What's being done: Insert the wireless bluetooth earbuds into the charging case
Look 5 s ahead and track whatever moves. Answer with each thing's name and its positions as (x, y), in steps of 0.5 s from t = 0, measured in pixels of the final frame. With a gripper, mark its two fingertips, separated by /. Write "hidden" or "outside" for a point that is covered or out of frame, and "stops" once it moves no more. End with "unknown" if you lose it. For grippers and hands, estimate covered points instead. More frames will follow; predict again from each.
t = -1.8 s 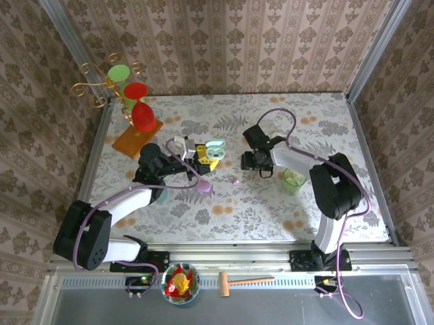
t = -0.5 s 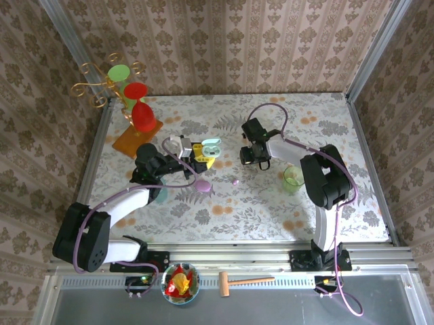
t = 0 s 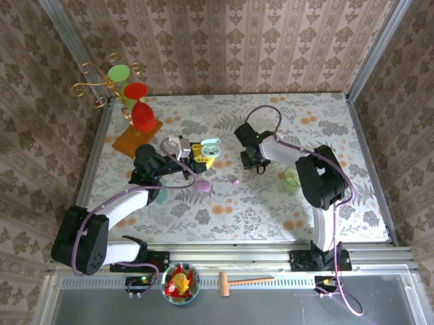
robot's right gripper: (250, 164)/(259, 162) (245, 162)/(252, 161) (245, 162)/(254, 159) (241, 162)/(252, 158) (243, 166)/(254, 162) (244, 167)/(254, 164) (241, 164)/(251, 159) (244, 170)/(252, 165) (246, 168)/(255, 164) (245, 164)/(250, 160) (245, 167)/(250, 163)

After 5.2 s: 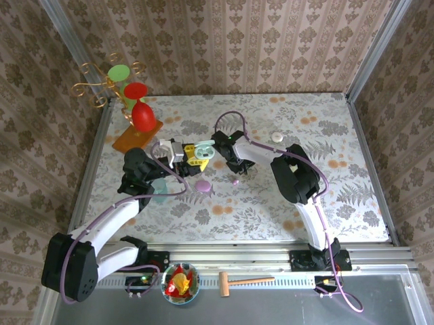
mint green charging case: (204, 150) (204, 150) (204, 150) (204, 150) (204, 150) (204, 150) (206, 145) (207, 141) stops
mint earbud: hidden hidden hidden (243, 162) (237, 162) (234, 163) (227, 154) (220, 147) (216, 149) (212, 146) (210, 136)
robot's left gripper: (205, 151)/(207, 159) (205, 151)/(207, 159) (205, 151)/(207, 159) (205, 151)/(207, 159) (205, 150)/(207, 158) (205, 150)/(207, 158) (206, 146)/(209, 153) (206, 138)/(210, 145) (206, 138)/(210, 145) (207, 140)/(211, 146) (210, 143)/(213, 149)
robot's right gripper: (246, 167)/(251, 164) (247, 168)/(251, 165) (251, 167)/(254, 165) (242, 159)/(246, 159) (236, 159)/(238, 160) (234, 160)/(235, 162) (233, 149)/(234, 151) (221, 139)/(222, 140) (215, 145)/(216, 146) (212, 142)/(213, 144) (210, 130)/(211, 131)

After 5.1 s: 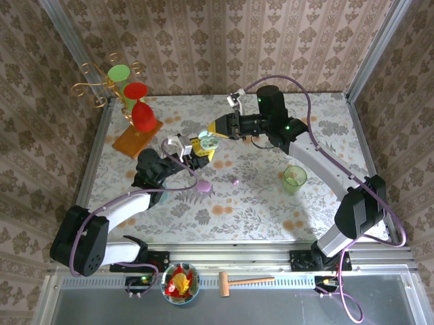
mint earbud: (210, 134) (206, 139) (206, 140) (206, 141) (206, 141) (207, 141) (207, 142) (205, 140) (207, 143) (207, 144) (205, 139)
robot's right gripper: (209, 129)/(210, 130) (207, 134)/(208, 135) (206, 137)/(208, 137) (206, 138)/(208, 138) (206, 137)/(208, 137) (205, 137)/(208, 137) (206, 137)/(210, 137) (208, 135)/(217, 134) (214, 132)/(224, 131) (215, 131)/(224, 130) (226, 139)/(237, 136)

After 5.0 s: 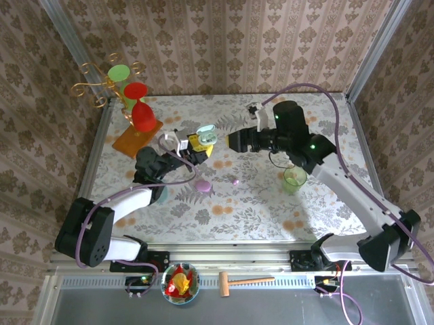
mint green charging case: (207, 135) (199, 131) (197, 130) stops
mint earbud: (205, 139) (197, 136) (195, 135) stops
robot's left gripper: (208, 138)/(211, 145) (200, 134)/(204, 140) stops
robot's right gripper: (227, 139)/(237, 136) (253, 164)/(267, 164) (260, 188)/(272, 184) (264, 189)/(273, 183) (268, 190)/(274, 186) (266, 190)/(270, 188) (253, 185)/(259, 182) (247, 184)/(258, 179) (250, 188)/(259, 184) (251, 190)/(262, 185) (252, 183)/(258, 179)

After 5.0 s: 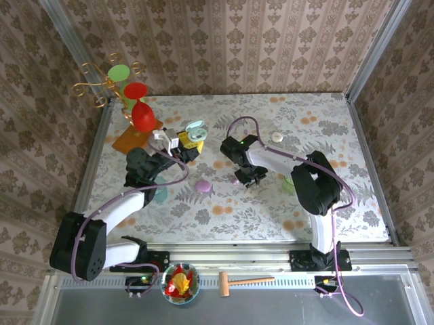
mint green charging case: (196, 131) (191, 129) (191, 129) (191, 130) (192, 130) (194, 132) (197, 136) (201, 141) stops
mint earbud: (194, 136) (189, 134) (189, 134) (189, 134) (190, 135) (192, 137) (195, 141) (198, 145) stops
mint earbud: (254, 188) hidden hidden hidden hidden hidden hidden (210, 146) stops
robot's left gripper: (197, 135)/(202, 140) (192, 133)/(197, 138) (192, 133)/(197, 138) (192, 133)/(197, 139) (193, 133)/(197, 139) (195, 135)/(199, 141) (198, 138)/(202, 144) (203, 143)/(206, 150) stops
robot's right gripper: (252, 183)/(258, 179) (254, 187)/(258, 183) (253, 187)/(257, 183) (254, 187)/(258, 183) (255, 186)/(258, 184) (241, 169)/(245, 167) (220, 159)/(223, 158) (210, 142)/(212, 141) (210, 141)/(212, 140) (210, 143)/(213, 142) (208, 144)/(217, 142)

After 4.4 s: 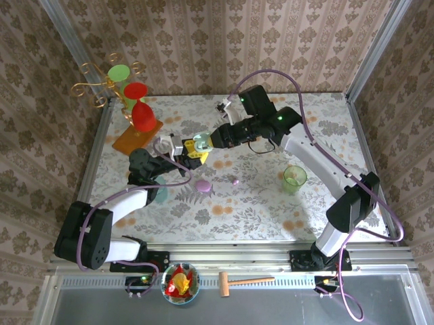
mint green charging case: (202, 143) (202, 143) (203, 143) (202, 142) (200, 138) (201, 137) (224, 140) (251, 143) (262, 145) hidden (262, 146)
robot's left gripper: (204, 145)/(207, 152) (205, 145)/(208, 152) (205, 145)/(208, 152) (203, 142)/(206, 148) (201, 137)/(205, 144) (203, 137)/(207, 144) (200, 132)/(210, 149) (205, 145)/(218, 167) (205, 150)/(217, 172) (182, 136)/(201, 152) (161, 127)/(186, 143)
robot's right gripper: (210, 143)/(213, 142) (208, 144)/(216, 142) (208, 129)/(222, 128) (207, 134)/(220, 137) (203, 137)/(209, 145) (201, 134)/(203, 140) (213, 136)/(215, 138) (249, 137)/(253, 139) (258, 141)/(268, 147) (237, 142)/(255, 139) (201, 180)/(216, 170)

